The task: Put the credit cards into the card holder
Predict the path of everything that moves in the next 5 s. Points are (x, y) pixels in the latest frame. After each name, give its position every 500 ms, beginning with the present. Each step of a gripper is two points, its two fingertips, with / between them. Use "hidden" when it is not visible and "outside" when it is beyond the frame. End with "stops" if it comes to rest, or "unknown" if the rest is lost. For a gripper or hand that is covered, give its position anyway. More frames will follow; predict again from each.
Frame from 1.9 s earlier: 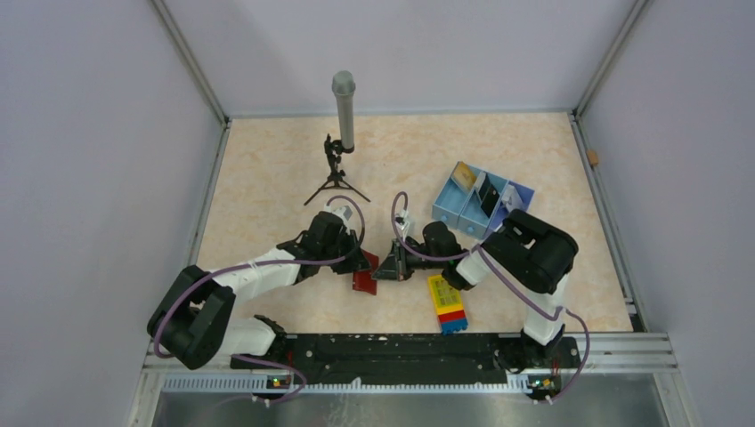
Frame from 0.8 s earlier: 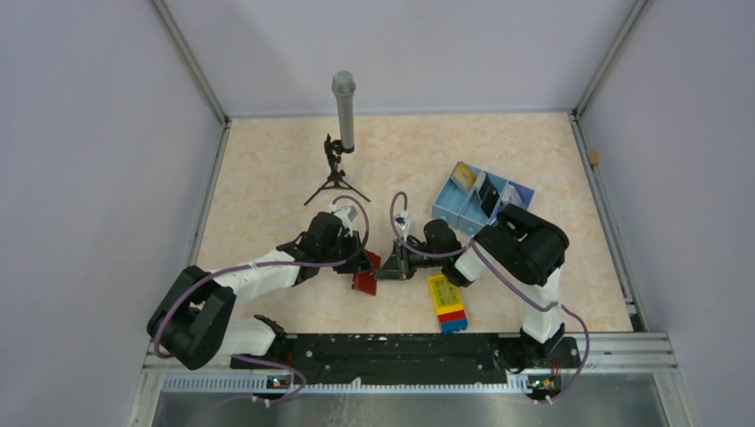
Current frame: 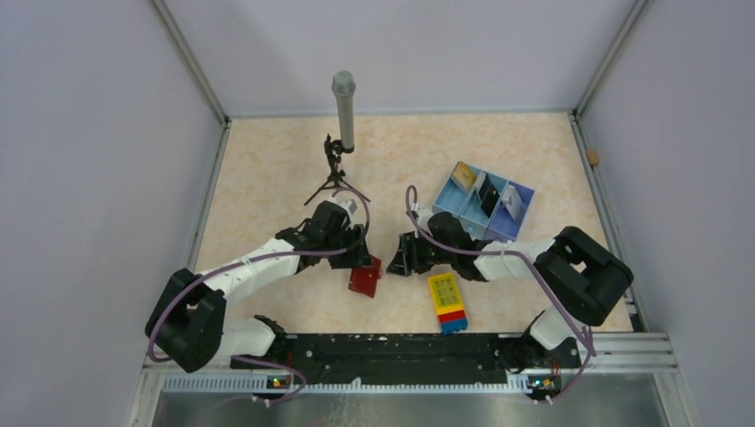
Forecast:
robot's right gripper: (387, 270)/(397, 266) (379, 271)/(389, 270) (388, 273)/(396, 273) (390, 276)/(394, 276) (384, 277)/(384, 277) (376, 279)/(376, 279) (374, 279)/(374, 279) (374, 280)/(374, 280) (374, 279)/(374, 279) (373, 280)/(373, 280) (369, 283)/(369, 283)

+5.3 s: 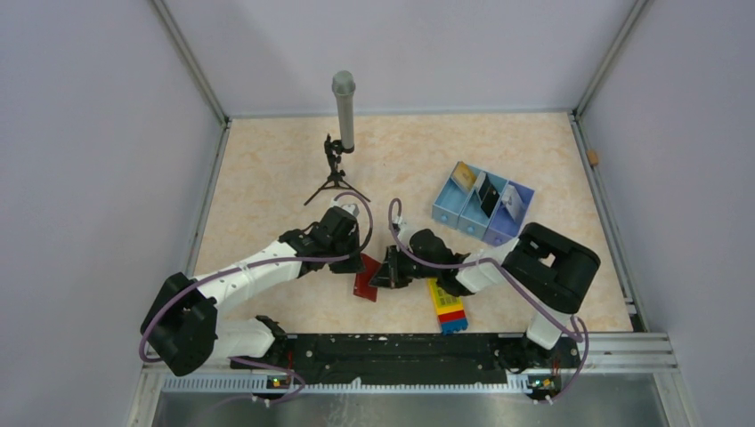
robot's left gripper: (362, 269)/(362, 269) (361, 269)/(364, 269) (362, 268)/(364, 268) (366, 270)/(366, 270) (357, 274)/(369, 271) stops
robot's right gripper: (369, 283)/(369, 283) (370, 271)/(382, 267) (384, 281)/(388, 280) (385, 277)/(392, 276) (395, 275)/(403, 274) (392, 262)/(401, 261) (398, 271)/(405, 271) (395, 274)/(399, 273) (396, 274)/(396, 274) (384, 274)/(384, 274) (381, 275)/(381, 275)

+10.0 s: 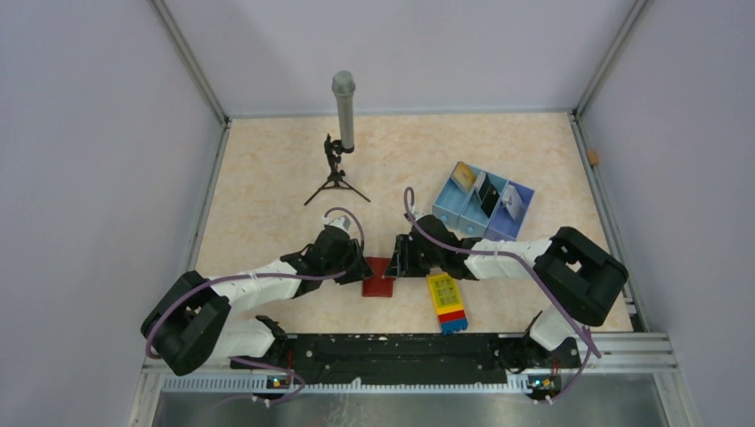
robot's left gripper: (364, 276)/(373, 274) (365, 276)/(373, 274) (369, 278)/(378, 276) (367, 281)/(384, 272) (373, 282)/(384, 273) (371, 280)/(374, 278) (374, 262)/(377, 262) (386, 263)/(388, 264) (391, 278)/(392, 280) (390, 280)/(392, 283) (384, 275)/(386, 276)
robot's right gripper: (386, 273)/(394, 273) (385, 274)/(399, 275) (398, 274)/(409, 275) (405, 279)/(405, 279) (393, 277)/(394, 277) (390, 277)/(395, 277) (400, 243)/(425, 238) (405, 262)/(421, 249) (397, 268)/(401, 257) (398, 268)/(398, 267) (403, 260)/(413, 250)

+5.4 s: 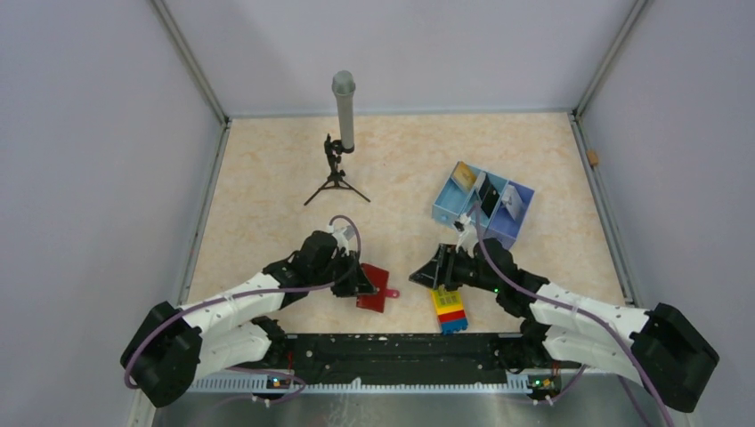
robot's right gripper: (411, 276)/(421, 276) (401, 294)/(411, 297) (382, 278)/(391, 281) (381, 279)/(386, 280) (379, 283)/(383, 284) (379, 285)/(379, 285) (370, 285)/(370, 285) stops

